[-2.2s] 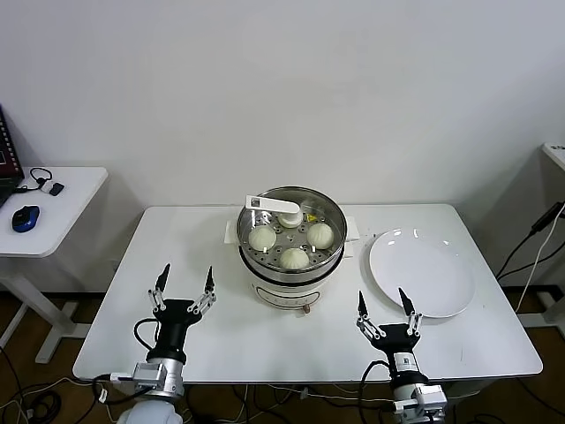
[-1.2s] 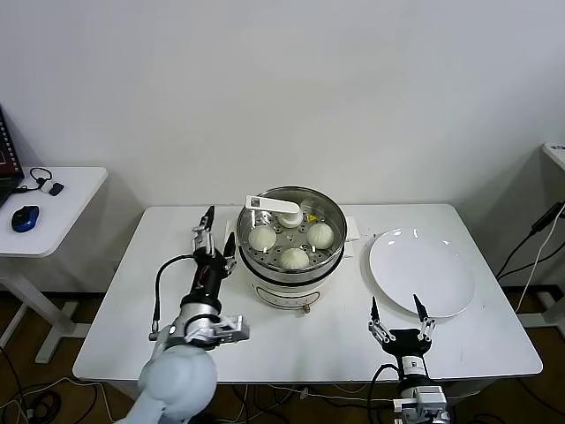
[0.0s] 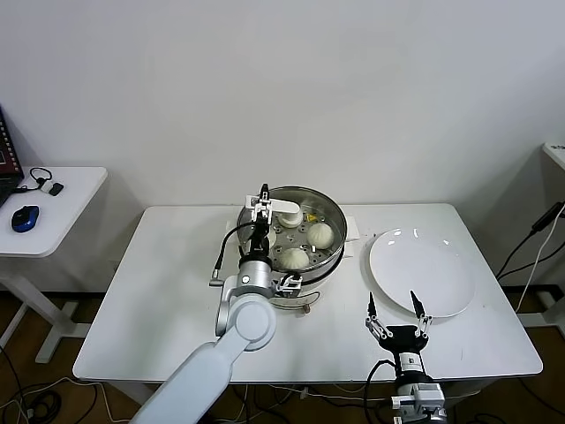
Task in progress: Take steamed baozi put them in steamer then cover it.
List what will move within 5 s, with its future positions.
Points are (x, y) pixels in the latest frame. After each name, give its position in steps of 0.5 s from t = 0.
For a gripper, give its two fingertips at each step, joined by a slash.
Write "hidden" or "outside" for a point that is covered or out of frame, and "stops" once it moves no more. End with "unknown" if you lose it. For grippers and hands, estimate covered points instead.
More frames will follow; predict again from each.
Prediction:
glass lid with white handle: (291, 228) (291, 228) (291, 227) (290, 222) (256, 211) (204, 228) (175, 236) (157, 250) (162, 269) (163, 281) (165, 284)
left gripper: (266, 184)/(264, 215) (269, 183)/(267, 213) (269, 188)/(267, 206) (267, 185)/(267, 195) (230, 174)/(230, 185) (176, 187)/(174, 197) (144, 197)/(142, 208) (126, 218)/(124, 227) (134, 240)/(131, 249) (137, 252)/(134, 262) (140, 255)/(137, 265)
right gripper: (371, 291)/(411, 290) (373, 293)/(414, 293) (375, 293)/(415, 294) (375, 293)/(416, 293) (373, 292)/(412, 292) (373, 294)/(413, 294) (376, 300)/(416, 301) stops

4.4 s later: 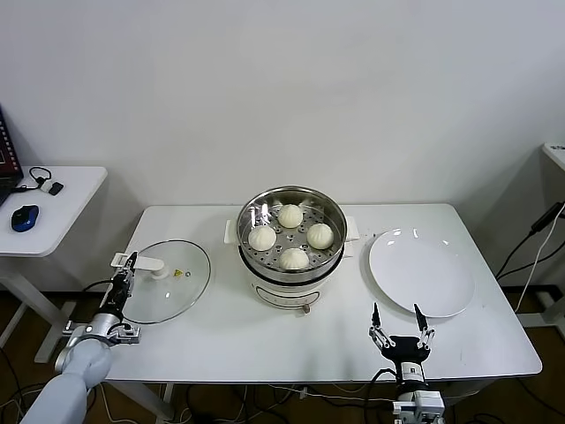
left gripper: (136, 251)/(133, 261) (139, 255)/(136, 265) (139, 255)/(137, 267) (131, 254)/(133, 271) (117, 266)/(126, 285) (96, 278)/(125, 292) (114, 279)/(154, 283) (135, 279)/(176, 280) (156, 281)/(196, 283) (175, 282)/(215, 286) (188, 285)/(229, 291)
right gripper: (375, 302)/(415, 304) (375, 303)/(415, 305) (374, 304)/(414, 305) (374, 305)/(413, 306) (372, 307)/(412, 308) (366, 301)/(405, 300) (360, 268)/(398, 262) (348, 217)/(382, 201) (335, 206)/(356, 179) (318, 209)/(326, 178) (317, 210)/(315, 183)

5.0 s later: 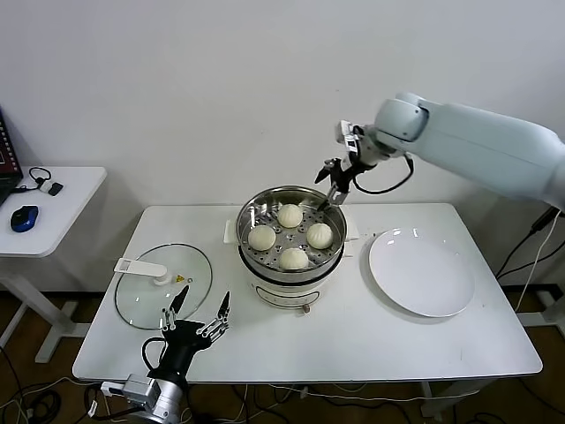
white baozi: (290, 216) (290, 216) (290, 216) (290, 216) (290, 216) (290, 216) (292, 213) (302, 202) (313, 190) (365, 184) (407, 216)
left gripper: (188, 285)/(229, 291) (191, 284)/(231, 291) (192, 286)/(232, 294) (192, 289)/(232, 297) (191, 290)/(232, 298) (191, 290)/(230, 298) (190, 289)/(230, 297) (189, 290)/(230, 298) (188, 291)/(230, 299) (188, 293)/(230, 301) (188, 298)/(229, 307)
right gripper: (317, 210)/(315, 183) (303, 213)/(300, 185) (298, 216)/(295, 190) (293, 221)/(290, 194) (290, 224)/(288, 198) (290, 225)/(288, 201) (291, 224)/(290, 202) (303, 212)/(300, 189) (314, 201)/(310, 177) (367, 195)/(362, 171) (408, 227)/(403, 204)

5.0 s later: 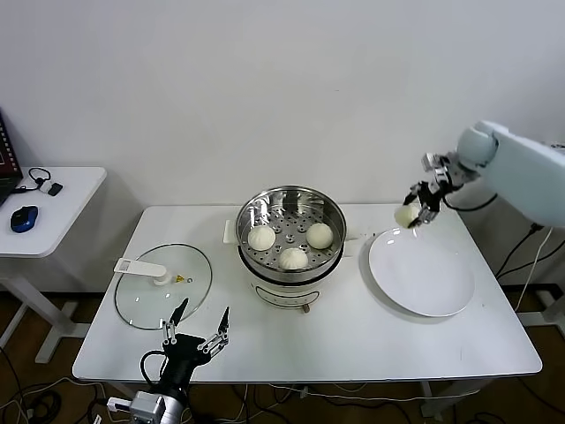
white baozi: (407, 216) (418, 245) (409, 242) (405, 245) stops
right gripper: (408, 227)/(403, 204) (418, 256)/(414, 233) (409, 253)/(407, 231) (404, 254)/(404, 228) (404, 232)/(401, 206) (375, 214)/(369, 186) (315, 226)/(310, 198) (283, 237)/(280, 210) (263, 245)/(260, 219) (261, 247)/(259, 222) (261, 249)/(259, 225)

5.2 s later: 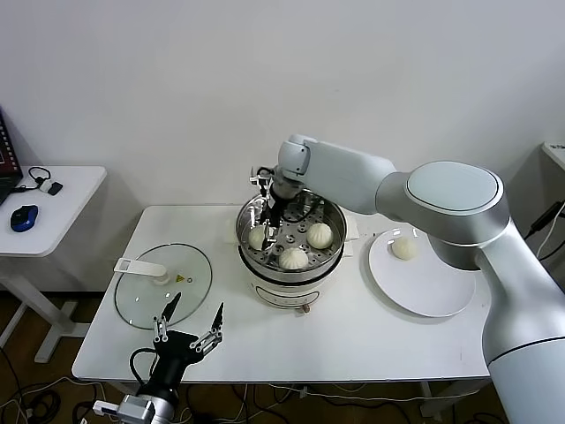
white baozi: (261, 238) (262, 233) (295, 213) (339, 210) (388, 235) (395, 263) (392, 274) stops
right gripper: (262, 249)/(260, 226) (263, 244)/(260, 222) (299, 223)/(295, 200) (344, 221)/(339, 197) (391, 246)/(387, 222) (396, 275)/(393, 251) (394, 286)/(391, 261) (397, 281)/(392, 253) (380, 245)/(367, 215) (351, 234)/(328, 207) (325, 246)/(297, 223)

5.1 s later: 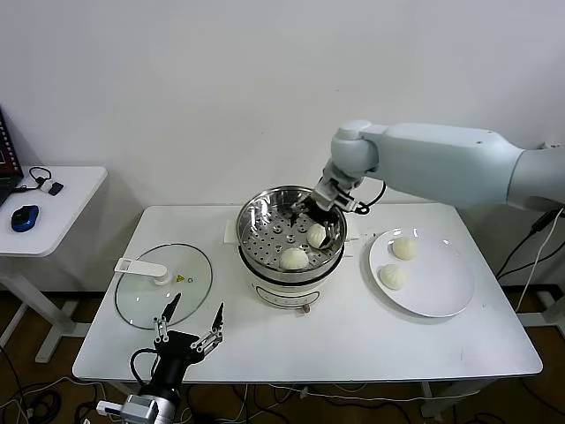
white baozi: (294, 260) (294, 260) (294, 260) (294, 260) (294, 260) (294, 260) (299, 253) (325, 232) (372, 231) (418, 265) (438, 291)
right gripper: (320, 248)/(291, 226) (312, 255)/(281, 238) (308, 257)/(277, 243) (309, 262)/(278, 252) (308, 266)/(277, 256) (308, 266)/(280, 258) (310, 257)/(287, 250) (338, 233)/(313, 225) (386, 232)/(361, 222) (432, 269)/(408, 256) (450, 296)/(428, 282)

